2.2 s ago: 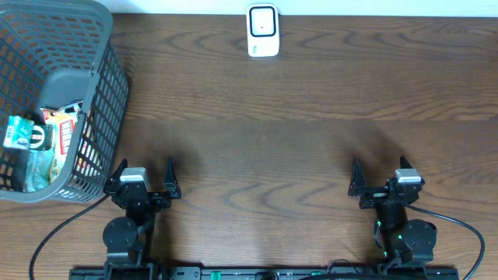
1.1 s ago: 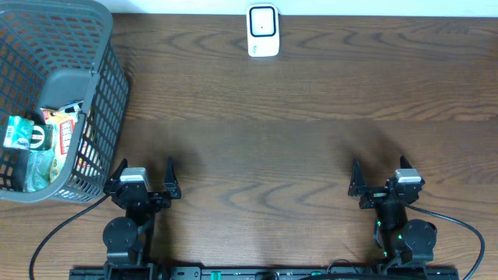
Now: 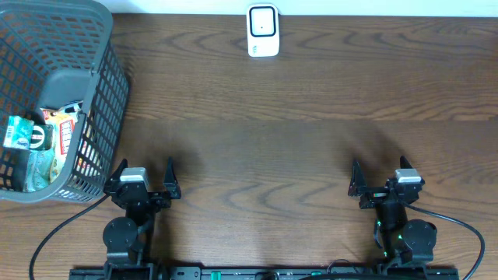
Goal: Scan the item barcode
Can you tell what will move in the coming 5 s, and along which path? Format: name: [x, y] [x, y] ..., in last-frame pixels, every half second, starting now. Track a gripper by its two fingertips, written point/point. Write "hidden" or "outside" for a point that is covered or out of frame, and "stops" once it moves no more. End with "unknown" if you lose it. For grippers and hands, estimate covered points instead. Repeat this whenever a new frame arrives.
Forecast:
robot's left gripper: [128, 159]/[169, 159] [128, 159]/[169, 159] [140, 160]/[175, 157] [163, 151]/[175, 154] [145, 104]/[168, 117] [8, 24]/outside outside/[6, 79] [10, 121]/[52, 102] [47, 128]/[85, 116] [62, 130]/[99, 124] [64, 133]/[83, 130]

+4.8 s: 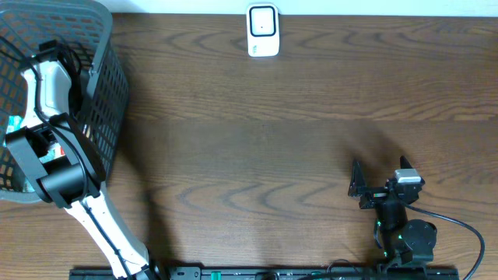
yellow-white snack bag: [67, 142] [62, 123] [52, 87] [42, 51] [185, 47] [254, 88] [270, 100] stops
small teal and white tissue pack: [18, 132] [20, 132] [25, 131] [30, 131] [30, 131] [30, 131] [30, 131] [30, 131] [30, 131] [30, 131] hidden
robot's left gripper: [57, 132]/[91, 128] [69, 132]/[71, 131] [18, 78]/[21, 76] outside [170, 4]/[173, 3] [257, 68]/[259, 67] [247, 79]/[269, 74] [136, 8]/outside outside outside/[27, 119] [21, 171]/[54, 163]

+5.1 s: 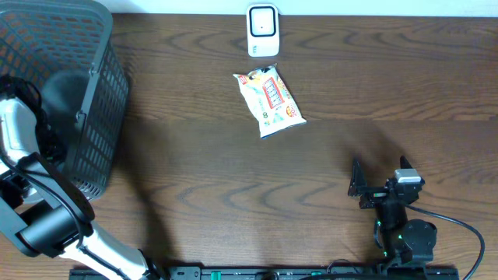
light teal soft packet: hidden hidden hidden [36, 170] [63, 130] [109, 64] [149, 34] [181, 58] [213, 82] [233, 96] [233, 96]
robot's left gripper: [20, 174]/[53, 165] [23, 179]/[54, 169] [26, 181]/[44, 174] [35, 179]/[37, 178] outside [59, 46]/[62, 45] [193, 53]/[195, 52] [228, 90]/[231, 89] [231, 86]/[246, 82] [98, 43]/[128, 31] outside/[12, 119]

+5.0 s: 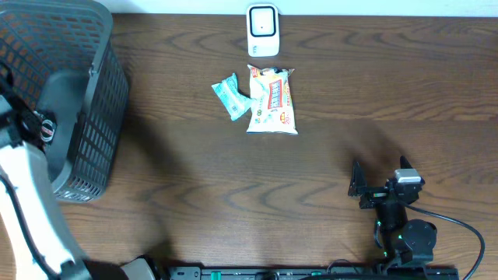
dark green box with round white logo: [46, 131] [46, 131] hidden [46, 132] [46, 133] [45, 134] hidden hidden [244, 39] [283, 69] [306, 102]
robot's left gripper: outside/[12, 119] [9, 131]/[40, 126] [29, 129]/[56, 126] [28, 129]/[55, 123] [34, 130]/[52, 125] [40, 126]/[49, 124] [26, 114]/[34, 111] outside [171, 10]/[178, 9] [291, 65]/[298, 65] [295, 85]/[308, 85]

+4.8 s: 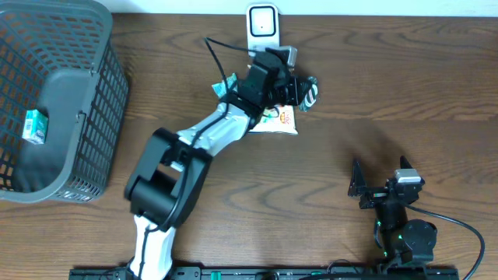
dark green box with round white logo: [308, 94] [303, 113] [303, 113] [304, 113] [307, 113] [309, 112] [309, 112] [307, 113] [305, 114] [308, 113] [311, 113]
robot's left gripper: [303, 84]/[309, 84] [294, 73]/[310, 73] [249, 12]/[264, 12] [288, 90]/[293, 90] [296, 119]/[297, 119] [300, 110]/[302, 109] [306, 105]/[314, 103] [295, 97]/[304, 95] [289, 117]/[292, 116] [298, 112]/[300, 111] [306, 106]/[309, 105]

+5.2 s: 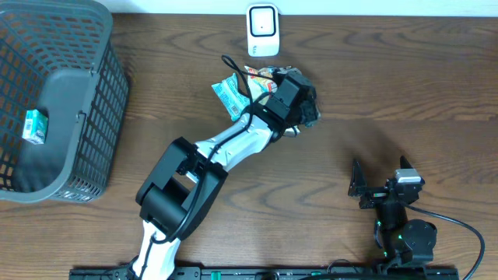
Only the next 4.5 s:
dark green box with round white logo: [311, 113] [317, 111] [321, 110] stops
small teal and white tissue pack: [35, 127] [35, 127] [35, 127] hidden [35, 127] hidden hidden hidden hidden [268, 45]
robot's left gripper: [309, 107]/[312, 107] [310, 109]/[320, 108] [272, 62]/[290, 62] [59, 36]/[82, 24] [8, 108]/[37, 100] [26, 123]/[53, 123] [33, 124]/[45, 125] [30, 116]/[33, 115] outside [247, 35]/[250, 34]

